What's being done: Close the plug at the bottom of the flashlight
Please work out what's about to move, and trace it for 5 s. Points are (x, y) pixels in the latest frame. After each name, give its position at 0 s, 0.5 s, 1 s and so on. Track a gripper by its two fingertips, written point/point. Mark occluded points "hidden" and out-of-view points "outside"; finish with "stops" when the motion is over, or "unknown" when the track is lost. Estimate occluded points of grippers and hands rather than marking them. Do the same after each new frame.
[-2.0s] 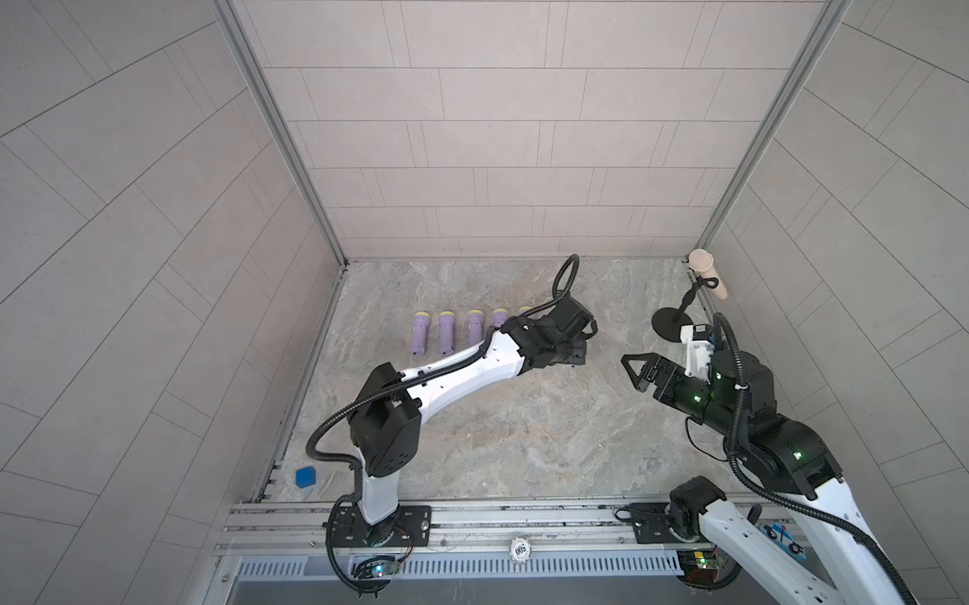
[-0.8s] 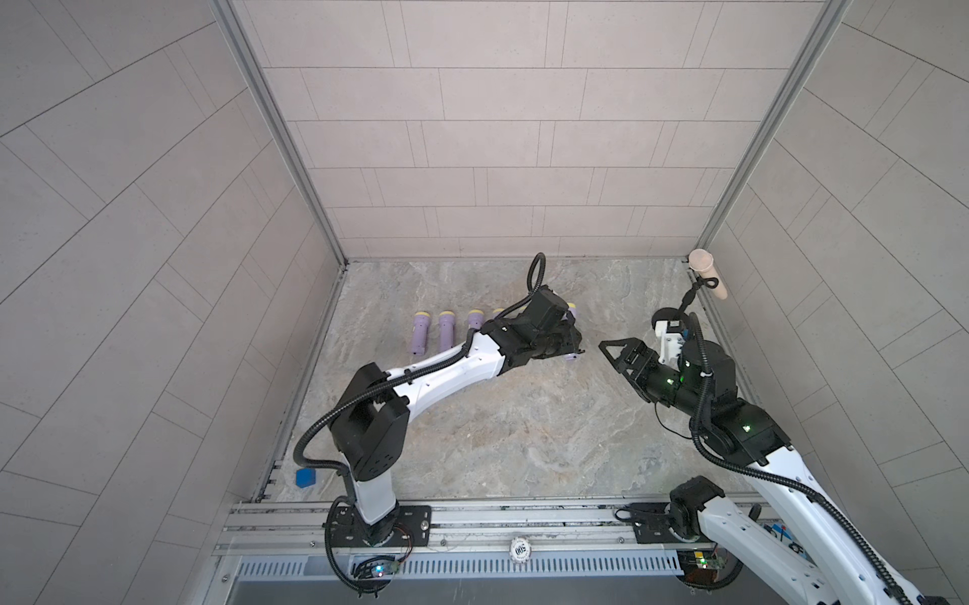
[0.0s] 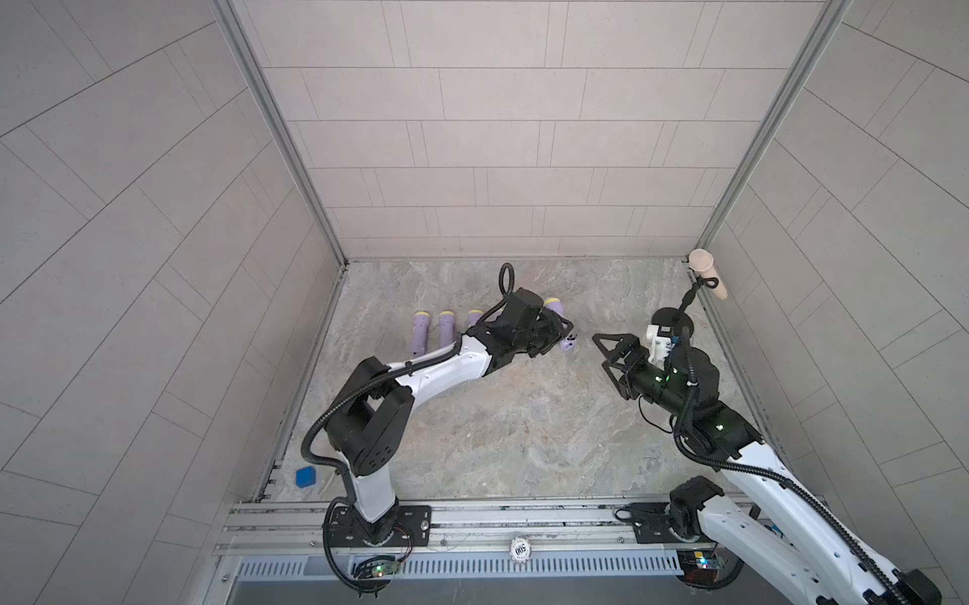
left gripper: (572, 324)/(557, 331) (577, 315)/(562, 324) (578, 306)/(563, 318) stops
right gripper: (592, 336)/(603, 365) (591, 333)/(594, 360) (589, 324)/(589, 351) (584, 321)/(583, 346) (583, 319)/(581, 342) (578, 321)/(578, 339) (577, 319)/(577, 336) stops

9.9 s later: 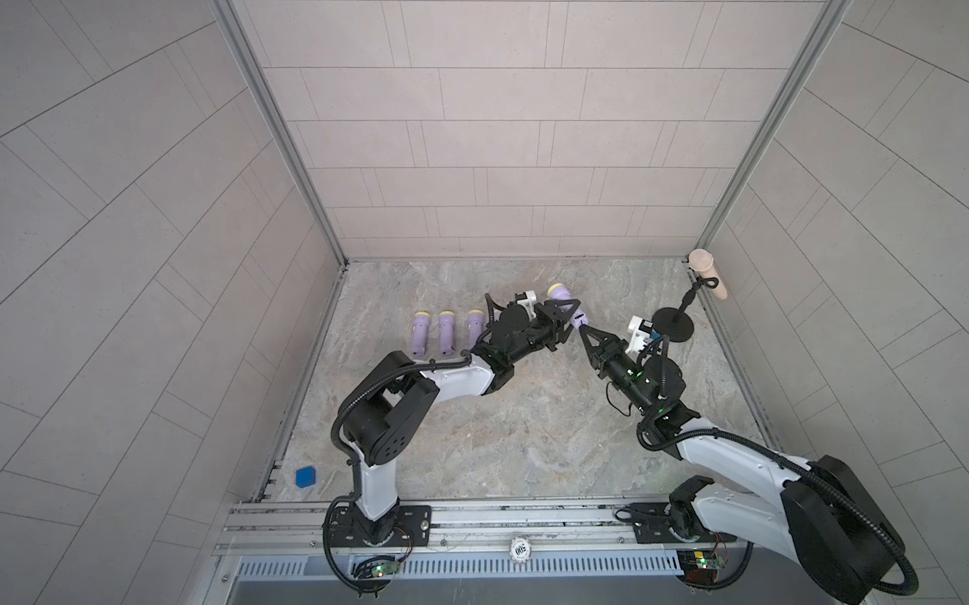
purple flashlight with yellow rim: (569, 306) (570, 308) (570, 310) (568, 315) (561, 324) (549, 330) (534, 335) (539, 332) (551, 326) (559, 324) (563, 325)
left gripper: (580, 301)/(566, 316) (581, 304)/(567, 318) (582, 307)/(567, 320) (580, 313)/(565, 324) (572, 323)/(556, 332) (559, 330)/(544, 336) (543, 333)/(527, 336) (548, 330)/(532, 332) (560, 325)/(543, 326) (568, 323)/(551, 323) (572, 324)/(556, 324)
right gripper: (581, 325)/(580, 330) (584, 328)/(582, 333) (586, 331)/(585, 336) (598, 331)/(599, 340) (625, 327)/(630, 346) (638, 335)/(647, 361) (639, 352)/(651, 382) (644, 364)/(657, 396) (649, 370)/(661, 406) (650, 372)/(662, 410) (648, 375)/(663, 414)

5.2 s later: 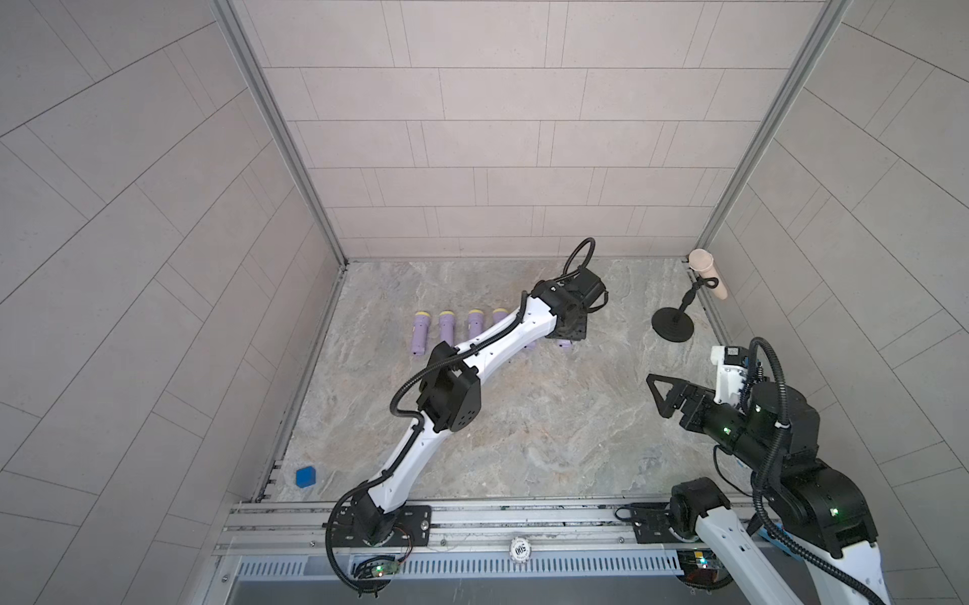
left gripper: (574, 324)/(557, 324) (574, 328)/(557, 328) (569, 327)/(553, 327) (565, 325)/(548, 325) (565, 325)/(548, 325) (565, 325)/(548, 325) (568, 325)/(547, 325) (571, 325)/(545, 325) (574, 321)/(546, 321) (581, 307)/(552, 307) (584, 292)/(554, 292)

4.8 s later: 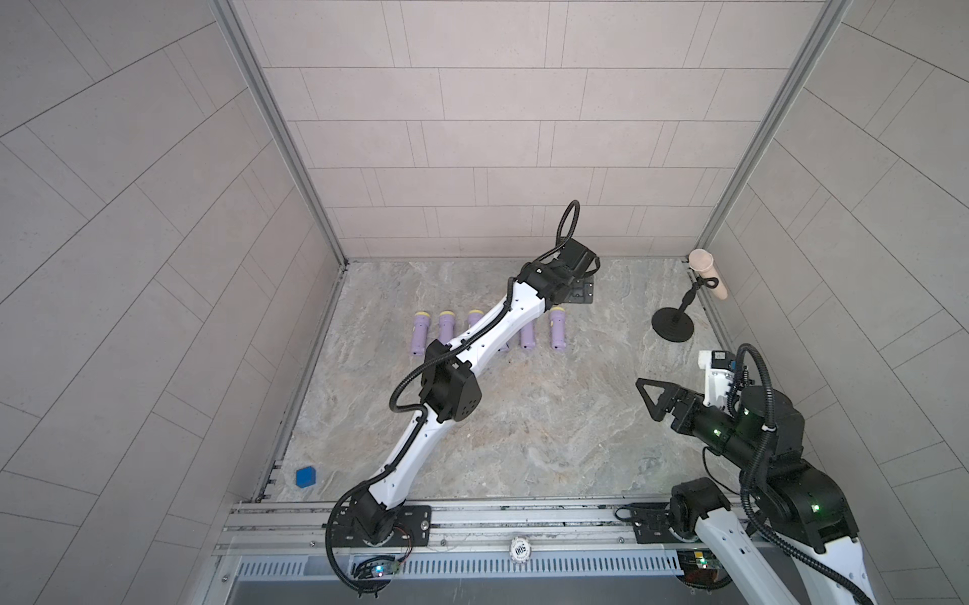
left gripper: (587, 295)/(557, 295) (579, 289)/(550, 287) (536, 303)/(505, 299) (459, 319)/(425, 318) (431, 327)/(396, 327) (426, 331)/(392, 331) (424, 334)/(391, 334) (414, 341)/(382, 341) (398, 339)/(369, 341) (396, 337)/(367, 340) (409, 341)/(380, 342)
right gripper: (636, 380)/(656, 419) (646, 368)/(661, 408) (649, 342)/(654, 373) (652, 325)/(676, 333) (646, 329)/(683, 332) (642, 336)/(678, 339) (639, 342)/(672, 345) stops

